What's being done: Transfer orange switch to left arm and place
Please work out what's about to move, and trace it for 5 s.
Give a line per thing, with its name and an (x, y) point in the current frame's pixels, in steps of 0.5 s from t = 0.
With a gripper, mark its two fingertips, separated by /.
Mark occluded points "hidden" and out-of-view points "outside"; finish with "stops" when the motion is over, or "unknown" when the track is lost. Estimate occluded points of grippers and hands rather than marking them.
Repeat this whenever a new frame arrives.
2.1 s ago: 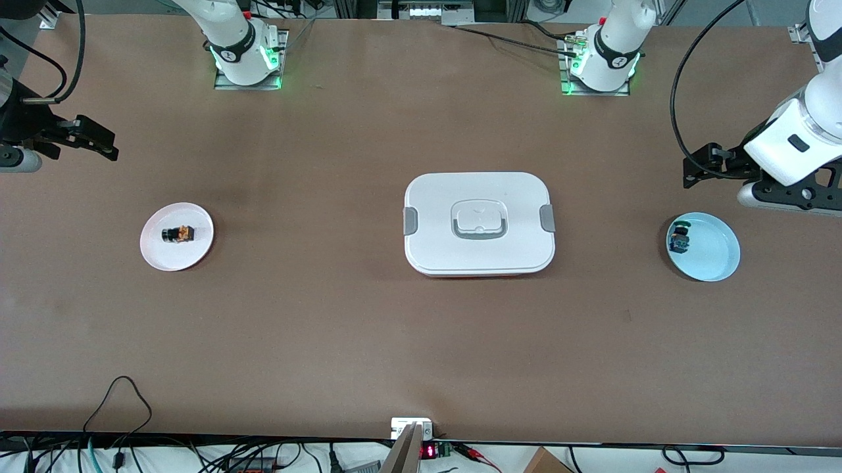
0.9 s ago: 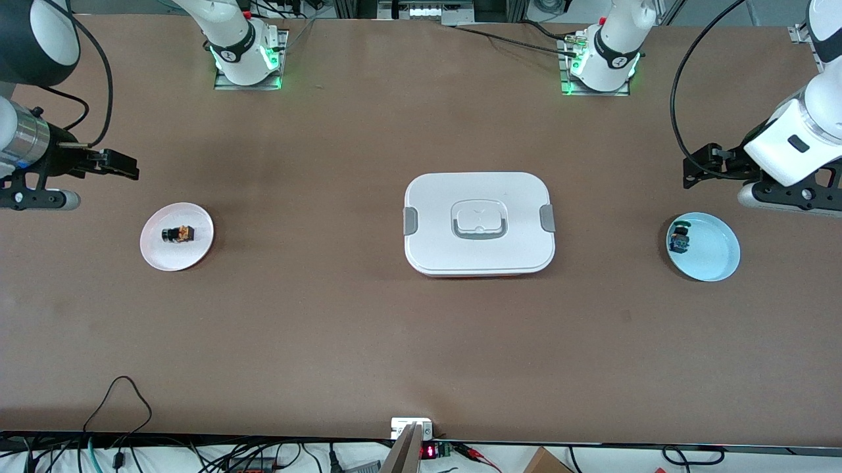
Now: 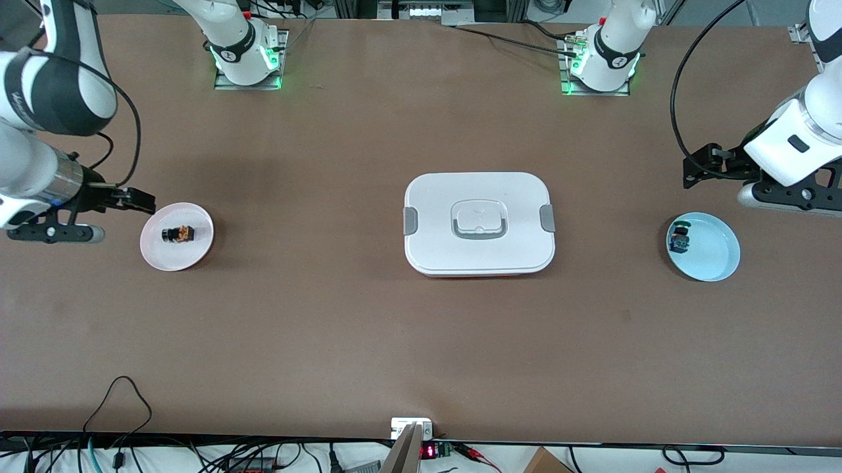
orange and black switch: (178, 234) (178, 234) (178, 234) (178, 234) (178, 234) (178, 234) (178, 233) (176, 230) (170, 226) (158, 226) (172, 220)
robot's right gripper: (107, 208)/(151, 210) (130, 217)/(170, 219) (143, 225)/(180, 223) (146, 237)/(182, 232) (154, 241)/(189, 237) (160, 238)/(194, 234) (160, 238)/(193, 233) (162, 238)/(187, 233) (160, 230)/(185, 224) (141, 235)/(169, 226) (152, 234)/(183, 219)

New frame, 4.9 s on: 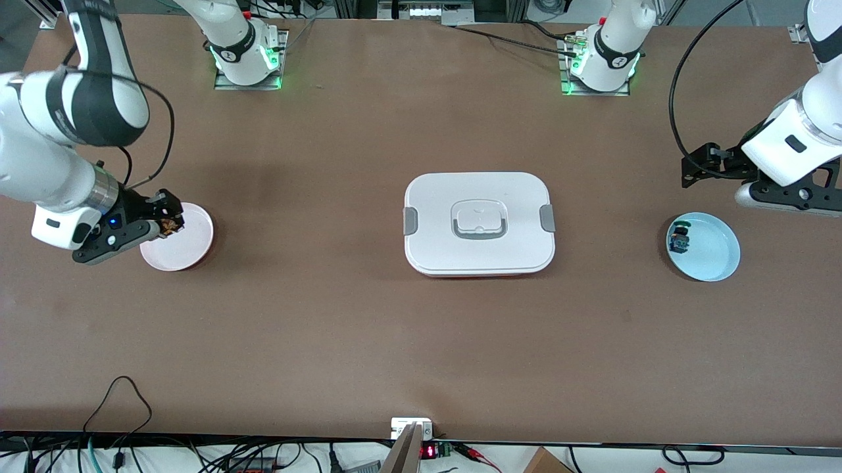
orange and black switch: (162, 225) (214, 203) (278, 175) (339, 158) (396, 150) (439, 143) (463, 139) (468, 138) stops
robot's left gripper: (685, 183)/(739, 190) (680, 181)/(734, 188) (661, 200)/(710, 207) (640, 158)/(672, 169) (607, 146)/(609, 156) (547, 132)/(548, 145) (508, 135)/(510, 154) (504, 124)/(503, 146) (484, 123)/(486, 145) (475, 125)/(478, 143) (472, 130)/(473, 139)
robot's right gripper: (147, 235)/(178, 221) (194, 221)/(224, 200) (270, 196)/(286, 163) (345, 166)/(347, 128) (402, 166)/(402, 126) (448, 165)/(449, 124) (472, 157)/(474, 115) stops

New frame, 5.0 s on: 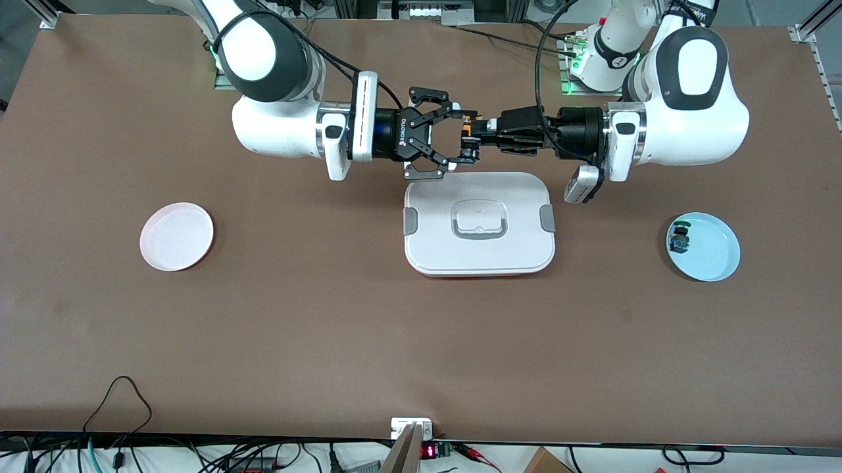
orange and black switch: (470, 139) (471, 138) (485, 131) (550, 147) (618, 164) (679, 187) (708, 212) (713, 231) (713, 243) (713, 250) (713, 250)
robot's left gripper: (472, 129)/(473, 139) (472, 130)/(473, 139) (483, 122)/(484, 132) (551, 136)/(553, 143) (612, 157)/(619, 162) (681, 178)/(694, 180) (706, 211)/(721, 212) (708, 227)/(724, 228) (709, 245)/(724, 245) (710, 246)/(737, 247) (728, 258)/(768, 260)
robot's right gripper: (475, 160)/(477, 118) (475, 160)/(477, 117) (471, 165)/(475, 110) (444, 189)/(451, 135) (377, 214)/(385, 161) (325, 222)/(331, 170) (295, 221)/(309, 180) (234, 216)/(261, 188) (178, 200)/(218, 188) (79, 178)/(129, 175) (80, 169)/(131, 166)

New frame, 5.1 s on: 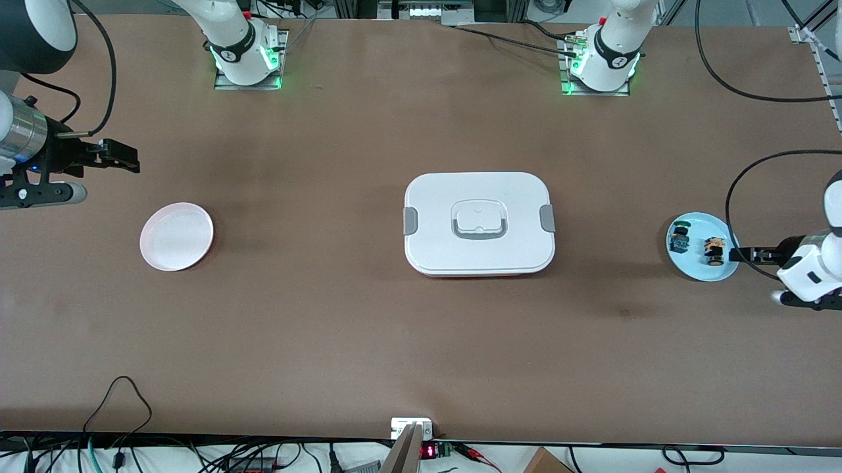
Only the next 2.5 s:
robot's left gripper: (732, 256)/(774, 259) (749, 246)/(797, 251) (736, 206)/(789, 216) (722, 186)/(775, 192) (730, 169)/(783, 171) (734, 169)/(787, 166)
robot's right gripper: (84, 172)/(135, 168) (88, 163)/(138, 163) (80, 161)/(131, 161) (68, 154)/(121, 154) (63, 148)/(115, 149) (63, 149)/(115, 150)

